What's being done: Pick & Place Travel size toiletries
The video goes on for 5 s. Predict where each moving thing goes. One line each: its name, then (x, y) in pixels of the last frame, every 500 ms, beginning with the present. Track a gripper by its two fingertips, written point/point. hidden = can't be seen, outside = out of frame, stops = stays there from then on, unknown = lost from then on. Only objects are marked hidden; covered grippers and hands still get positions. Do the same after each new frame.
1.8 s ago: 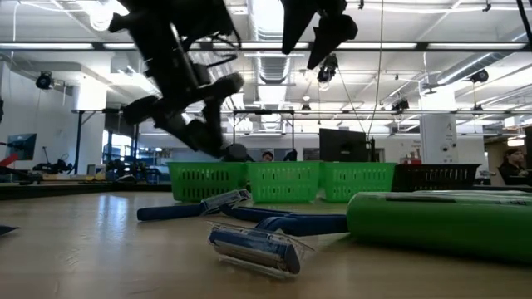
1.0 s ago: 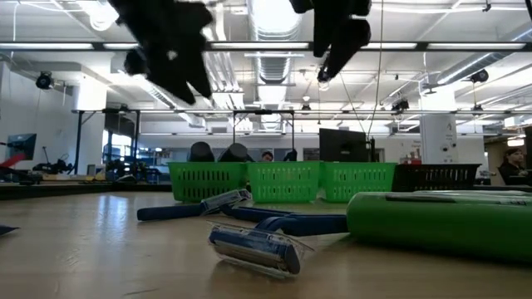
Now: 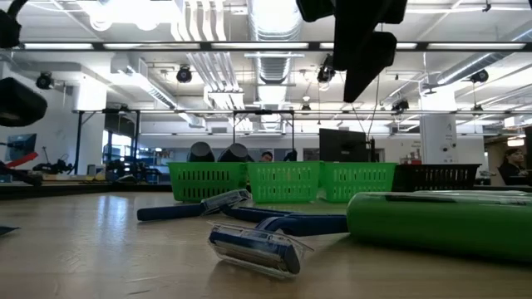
dark navy DSC tube: hidden hidden hidden (100, 100) (163, 82) (204, 55) (208, 42) (206, 38) (206, 33) (207, 164) (207, 164)
robot's left gripper: outside outside outside (95, 106)/(76, 97) (160, 88)/(155, 83) (196, 62)/(197, 55) (199, 50)/(199, 42) (191, 45)/(190, 37) (195, 44)/(194, 36) (172, 88)/(173, 81) (165, 136)/(165, 116)
robot's right gripper: (343, 68)/(351, 100) (357, 87)/(360, 113) (355, 77)/(359, 106) outside/(291, 66) (233, 29)/(273, 87) (234, 22)/(268, 73) (229, 6)/(256, 60) (231, 16)/(242, 43) (236, 26)/(241, 39) (263, 76)/(263, 76) (269, 76)/(280, 91)

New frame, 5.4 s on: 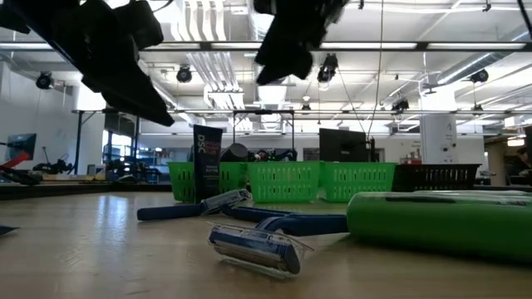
dark navy DSC tube: (207, 164) (207, 164) (207, 164) (206, 164) (217, 148) (236, 123) (254, 98) (265, 107) (271, 138) (277, 169) (276, 169)
robot's left gripper: (168, 122)/(162, 109) (194, 120)/(199, 107) (199, 141)/(208, 135) (199, 135)/(206, 131) (196, 145)/(204, 140) (203, 138)/(203, 138) (233, 87)/(233, 87) (259, 110)/(259, 110) (276, 141)/(276, 141) (271, 142)/(273, 142) (266, 124)/(270, 123)
robot's right gripper: (257, 64)/(259, 83) (315, 54)/(319, 63) (367, 59)/(372, 69) (374, 71)/(378, 81) (369, 69)/(374, 81) (371, 74)/(375, 83) (370, 75)/(374, 82) (379, 54)/(388, 64) (379, 58)/(387, 67) stops

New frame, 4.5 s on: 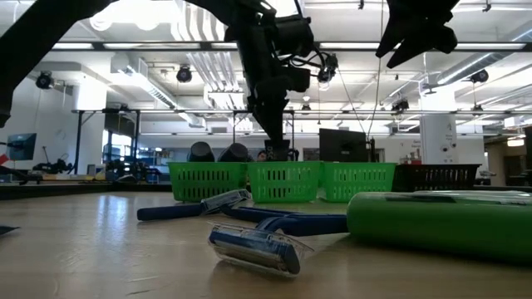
dark navy DSC tube: (4, 230) (4, 230) (4, 230) (4, 230) (4, 230) (5, 230) (73, 221) (90, 218) stops
robot's left gripper: (271, 142)/(273, 142) (266, 124)/(270, 123) (132, 73)/(111, 53) outside outside outside (63, 169)/(18, 159) outside outside outside (53, 228)/(60, 209)
robot's right gripper: (378, 58)/(388, 68) (379, 61)/(388, 69) (381, 65)/(391, 76) (344, 64)/(353, 91) (239, 50)/(270, 94) (123, 31)/(180, 93) (182, 28)/(246, 83) (156, 54)/(177, 98) (249, 97)/(252, 110) (327, 159)/(312, 158) (410, 113)/(385, 124)

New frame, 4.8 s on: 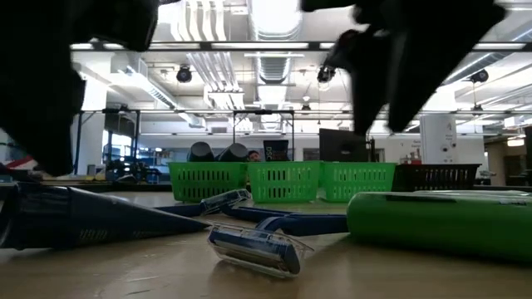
dark navy DSC tube: (90, 218) (96, 217) (103, 216) (117, 215) (140, 212) (161, 164) (193, 31) (208, 21) (218, 18) (224, 20) (229, 22)
robot's left gripper: (54, 173)/(57, 129) (62, 239)/(76, 225) (38, 248)/(30, 250) (67, 234)/(44, 245) (108, 222)/(84, 232) (113, 177)/(97, 181) (170, 58)/(175, 51) (199, 45)/(207, 39) (212, 51)/(223, 44) (214, 49)/(226, 43) (215, 49)/(227, 43)
robot's right gripper: (384, 130)/(356, 134) (425, 106)/(406, 121) (419, 123)/(405, 131) (407, 124)/(399, 131) (407, 124)/(400, 132) (394, 76)/(397, 110) outside/(316, 42) outside/(298, 25) outside/(282, 14) outside/(280, 14) outside/(275, 5)

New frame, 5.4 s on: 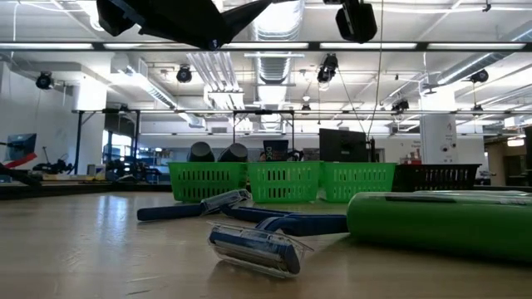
dark navy DSC tube: (229, 22) (232, 20) (253, 41) (263, 25) (265, 20) (265, 21) (266, 21) (266, 20) (271, 40) (279, 74) (288, 106)
robot's left gripper: (216, 48)/(228, 42) (216, 51)/(230, 44) (204, 25)/outside (225, 9)/outside outside outside (269, 1)/outside outside (272, 5)/(272, 4) (280, 43)/(280, 43) (281, 94)/(281, 94)
robot's right gripper: outside/(272, 2) outside (283, 21)/(283, 21) outside outside outside outside outside (293, 1)/(294, 8) outside/(337, 16) (327, 21)/(346, 35)

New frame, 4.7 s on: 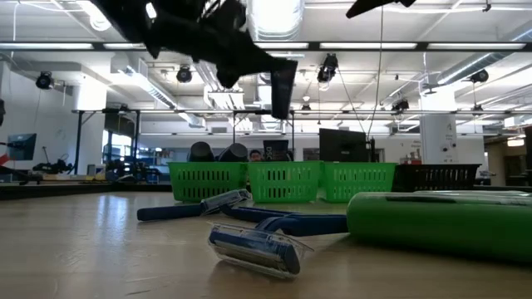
dark navy DSC tube: (283, 88) (291, 118) (293, 140) (285, 150) (277, 161) (274, 165) stops
green travel bottle: (477, 208) (477, 208) (477, 208) (477, 208) (477, 208) (477, 208) (477, 208) (477, 208) (477, 208) (477, 208) (469, 172)
robot's left gripper: (278, 67)/(278, 67) (285, 111)/(285, 110) (282, 120)/(282, 120) (279, 142)/(279, 141) (278, 143)/(279, 143) (278, 141)/(281, 140) (262, 118)/(265, 113) (184, 88)/(182, 73) (139, 68)/(138, 42) (136, 68)/(135, 43) (136, 68)/(134, 44)
robot's right gripper: outside/(347, 18) (326, 30)/(343, 41) (329, 37)/(346, 47) (330, 41)/(346, 49) (331, 42)/(348, 52) (333, 44)/(348, 52) (331, 44)/(349, 53) (367, 52)/(376, 73) outside/(482, 144) outside/(458, 213) (488, 222)/(460, 219)

